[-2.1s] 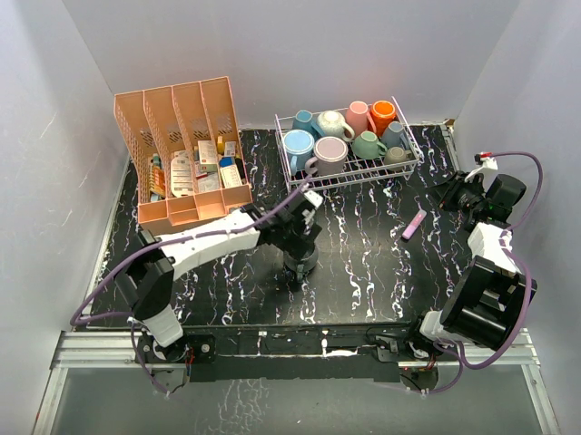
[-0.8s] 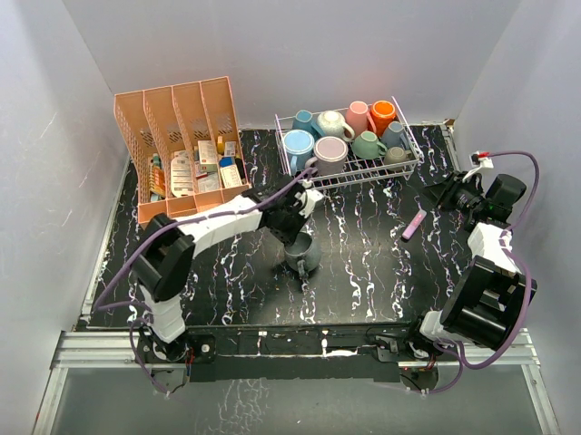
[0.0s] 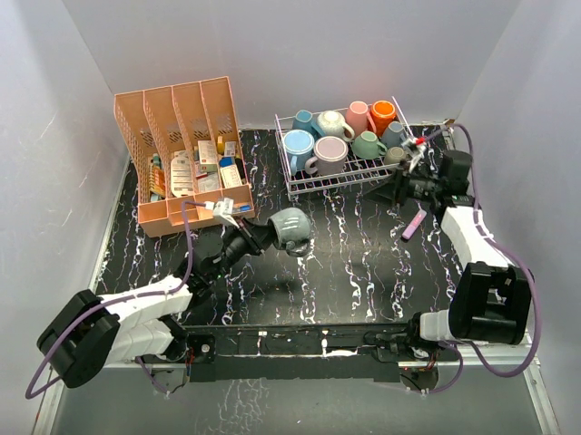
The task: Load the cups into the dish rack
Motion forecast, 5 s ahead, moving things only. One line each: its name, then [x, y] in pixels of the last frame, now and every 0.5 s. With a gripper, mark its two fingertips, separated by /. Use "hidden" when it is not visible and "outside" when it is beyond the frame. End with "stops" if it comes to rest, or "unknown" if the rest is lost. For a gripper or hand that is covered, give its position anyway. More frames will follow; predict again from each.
grey-green glazed mug: [290, 230] [291, 198] [302, 179] [313, 176] [315, 176] [325, 170] [343, 143] [360, 138] [365, 143] [366, 148] [365, 153]
robot's left gripper: [279, 226]/[280, 226] [278, 193]/[278, 193] [288, 172]/[289, 172] [300, 169]/[300, 169] [300, 169]/[300, 169] [272, 180]/[290, 187] [267, 218]/[287, 227] [259, 236]/[277, 244] stops
robot's right gripper: [365, 195]/[368, 192] [334, 203]/[334, 195] [324, 212]/[322, 209] [316, 202]/[316, 207] [316, 207]/[316, 208] [326, 203]/[326, 204] [348, 164]/[349, 162] [370, 158]/[372, 156] [379, 153]/[382, 151] [380, 159]/[381, 156] [380, 160]/[382, 157]

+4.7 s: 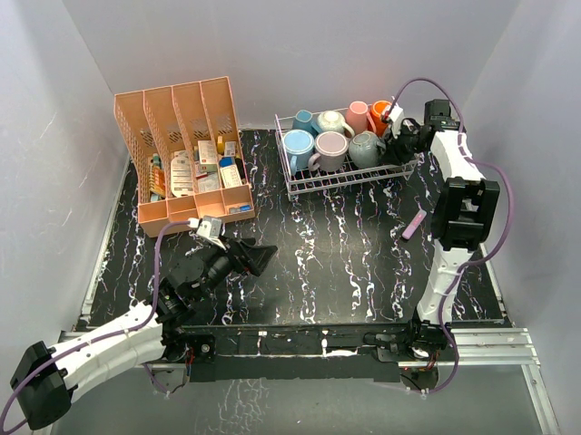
robot's left gripper: [258, 240]/[276, 246] [258, 241]/[277, 247] [258, 241]/[277, 247] [265, 223]/[286, 231] [235, 125]/[256, 125] [216, 77]/[240, 84] [220, 82]/[242, 88] [224, 92]/[246, 97] stops
robot's right gripper: [380, 158]/[382, 156] [378, 161]/[381, 155] [374, 162]/[380, 148] [370, 159]/[382, 139] [390, 117]/[423, 95] [417, 61]/[462, 43] [424, 61]/[471, 47] [424, 64]/[469, 50] stops

